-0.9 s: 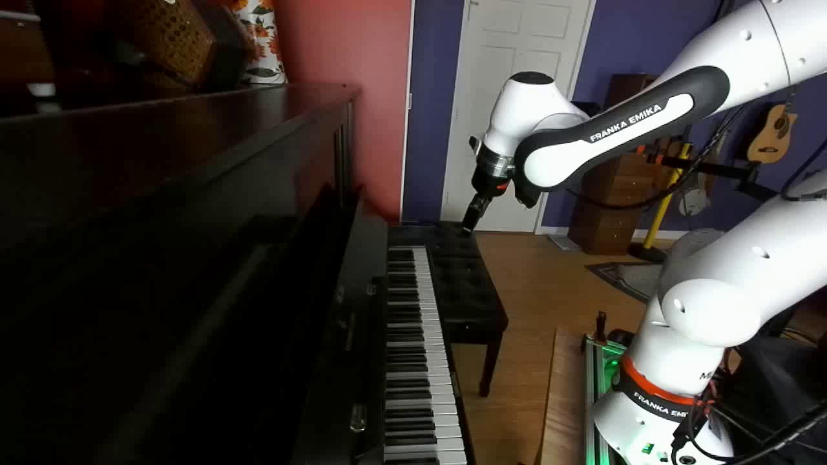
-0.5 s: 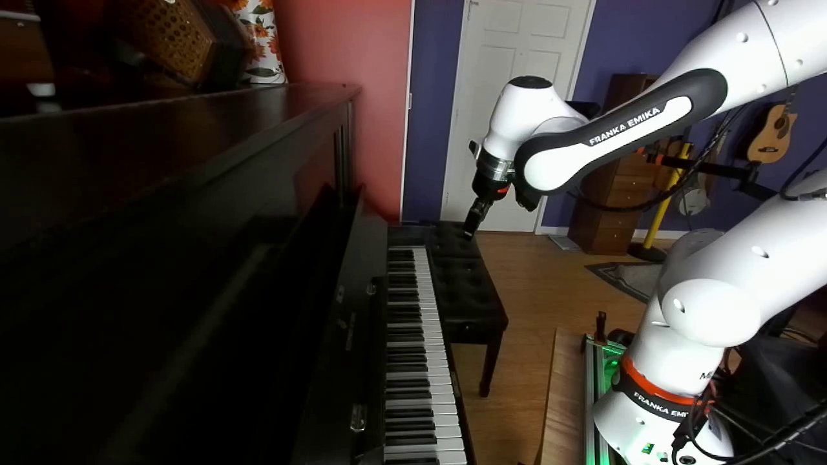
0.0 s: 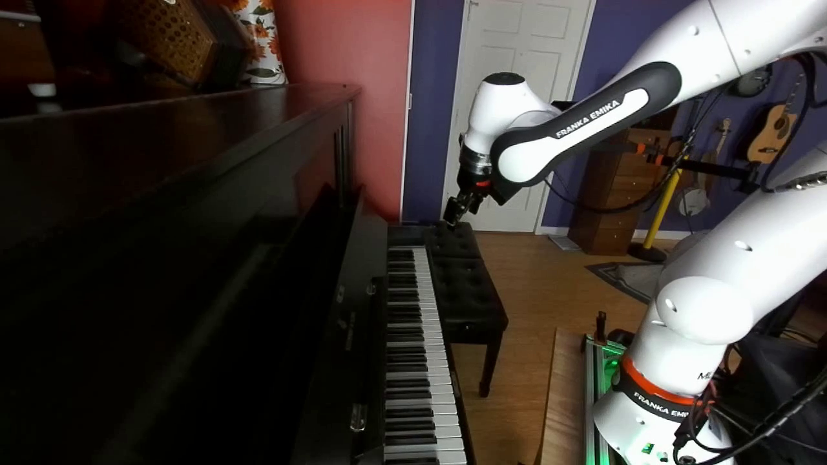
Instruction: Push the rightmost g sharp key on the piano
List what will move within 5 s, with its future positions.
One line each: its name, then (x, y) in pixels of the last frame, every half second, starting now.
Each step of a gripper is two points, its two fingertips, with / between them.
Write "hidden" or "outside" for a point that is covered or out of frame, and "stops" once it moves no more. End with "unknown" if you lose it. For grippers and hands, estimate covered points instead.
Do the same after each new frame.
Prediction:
black robot gripper: (448, 229)/(468, 220) (431, 233)/(462, 226) (429, 235)/(461, 229) (426, 234)/(459, 229) (419, 241)/(448, 237) (416, 245)/(429, 243) (414, 247)/(417, 246) (411, 246)/(414, 246) (406, 248)/(409, 248) stops

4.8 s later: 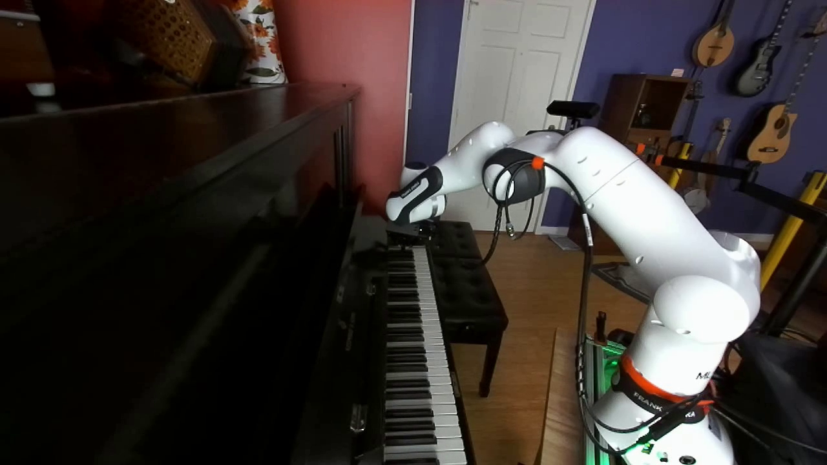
black robot gripper: (402, 252)/(404, 252) (402, 253)/(404, 253) (402, 254)/(404, 254) (402, 254)/(404, 254) (402, 254)/(404, 254) (401, 254)/(404, 254) (399, 250)/(408, 251) (397, 242)/(414, 243) (395, 235)/(420, 236) (401, 225)/(431, 227) (412, 217)/(442, 220)

